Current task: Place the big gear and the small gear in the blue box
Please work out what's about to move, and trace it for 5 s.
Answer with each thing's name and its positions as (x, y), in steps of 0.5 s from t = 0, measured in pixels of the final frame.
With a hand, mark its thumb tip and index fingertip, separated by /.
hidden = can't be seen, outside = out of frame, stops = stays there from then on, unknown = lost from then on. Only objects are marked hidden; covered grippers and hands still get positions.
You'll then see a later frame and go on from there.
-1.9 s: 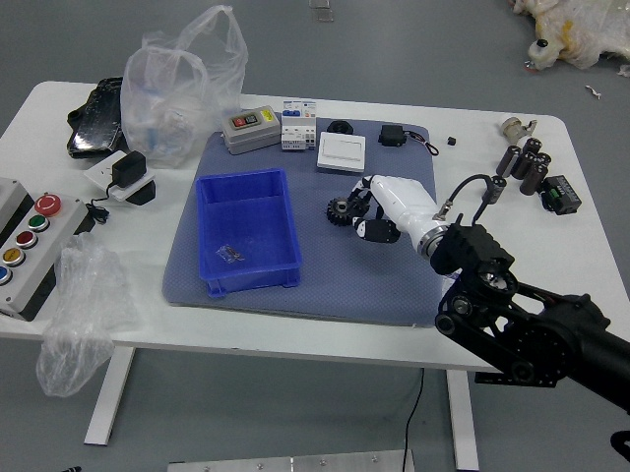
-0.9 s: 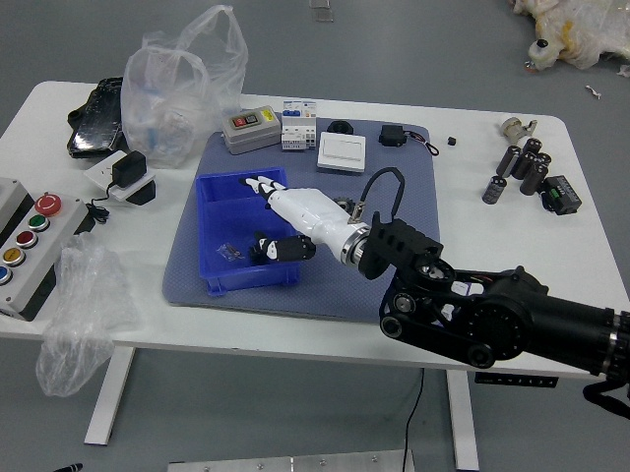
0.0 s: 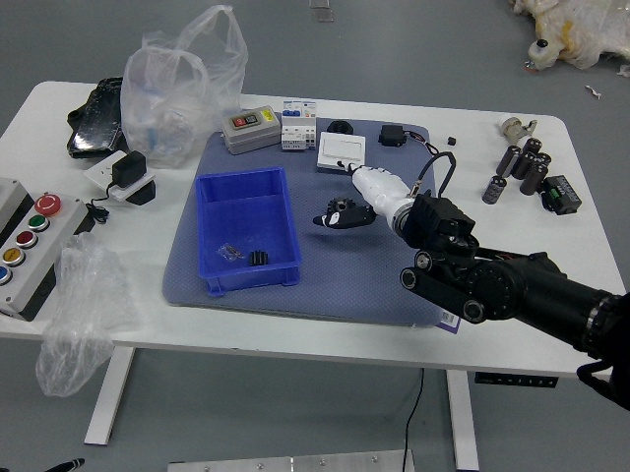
big black gear: (341, 210) (341, 210) (337, 211) (339, 212) (340, 212) (339, 215) (338, 217) (338, 205) (337, 191) stops
right robot hand: (314, 221)/(338, 163) (326, 232)/(343, 182) (341, 226)/(340, 193) (339, 186)/(336, 162) (326, 214)/(340, 163) (322, 235)/(336, 185) (326, 233)/(332, 201) (331, 206)/(332, 182) (335, 182)/(334, 159) (342, 200)/(344, 174) (335, 224)/(346, 185)

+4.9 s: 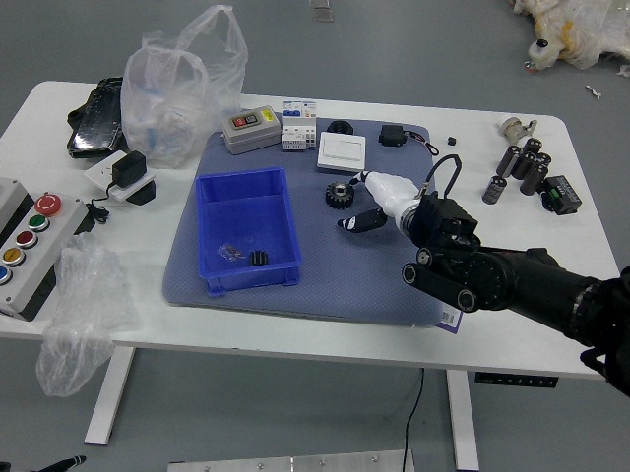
big black gear: (340, 195) (340, 195) (340, 195) (340, 195) (340, 195) (340, 195) (347, 210) (358, 232) (357, 232) (357, 232) (358, 223)
right robot hand: (338, 223)/(348, 185) (326, 227)/(339, 185) (325, 228)/(340, 185) (336, 225)/(348, 185) (339, 207)/(351, 170) (357, 194)/(384, 138) (370, 199)/(403, 145) (371, 208)/(402, 158) (358, 230)/(383, 177) (348, 252)/(366, 193) (359, 230)/(361, 194)
human hand: outside outside outside outside outside (291, 101)/(299, 115) (350, 203)/(353, 225) (360, 222)/(360, 249) outside (173, 20)/(167, 29) outside

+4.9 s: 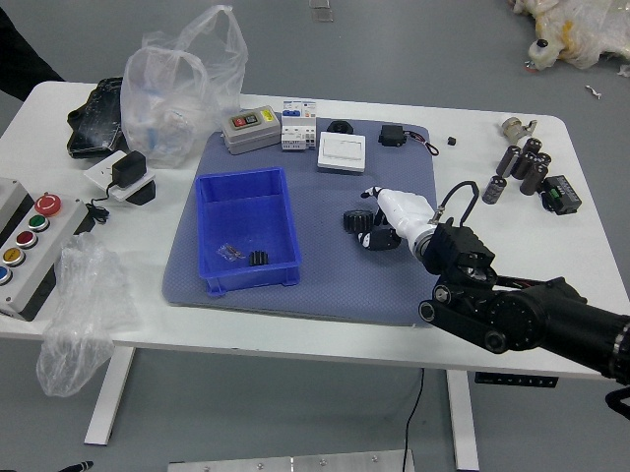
big black gear: (358, 221) (357, 230) (357, 227) (357, 227) (360, 219) (325, 203) (253, 217) (230, 206) stops
right robot hand: (359, 235)/(361, 196) (360, 211)/(359, 187) (340, 238)/(354, 179) (335, 243)/(353, 193) (348, 231)/(356, 198) (320, 216)/(320, 184) (252, 235)/(242, 199) (263, 235)/(251, 185) (353, 160)/(367, 106) (451, 131)/(479, 99) (508, 138)/(526, 116)

